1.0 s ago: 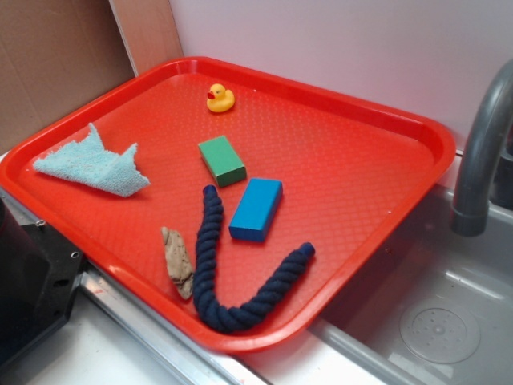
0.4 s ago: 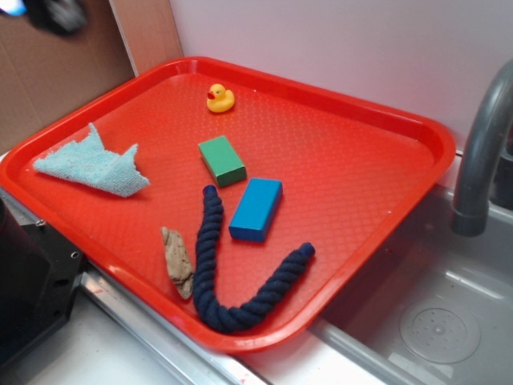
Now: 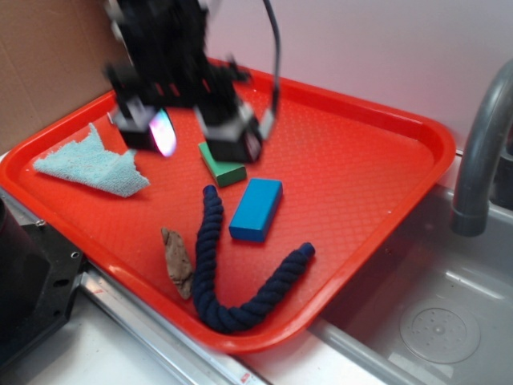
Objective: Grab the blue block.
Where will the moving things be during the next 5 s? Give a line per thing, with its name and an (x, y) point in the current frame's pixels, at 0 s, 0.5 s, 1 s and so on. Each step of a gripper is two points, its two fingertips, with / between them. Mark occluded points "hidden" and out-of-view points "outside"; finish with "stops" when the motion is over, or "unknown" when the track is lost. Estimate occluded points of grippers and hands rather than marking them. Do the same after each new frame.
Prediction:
blue block: (256, 209) (253, 210) (280, 192) (280, 192) (280, 192) (269, 197) (268, 198) (262, 189) stops
green block: (222, 160) hidden (228, 152) stops
dark blue rope: (239, 274) (240, 274) (254, 256) (254, 256) (254, 256) (251, 259) (251, 260) (247, 257) stops
robot's right gripper: (171, 153)/(237, 162) (221, 222)/(284, 237) (252, 180)/(311, 193) (250, 117)/(308, 123) (286, 168)/(343, 185) (249, 189)/(302, 209) (252, 194)/(306, 212) (264, 187)/(304, 199) (240, 72)/(260, 76) (225, 85)/(262, 92) (246, 175)/(298, 195)

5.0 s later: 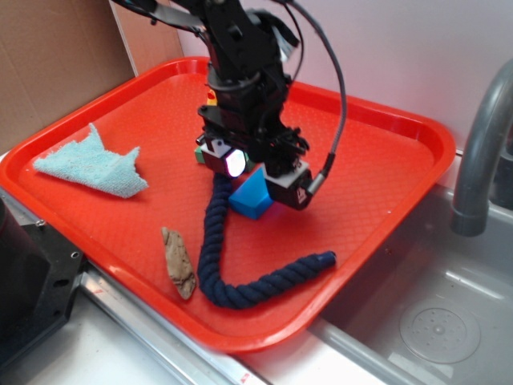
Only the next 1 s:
blue block: (262, 188) (267, 192) (218, 141)
robot's right gripper: (246, 175)/(298, 195) (289, 180)/(332, 196) (245, 131)/(283, 144)

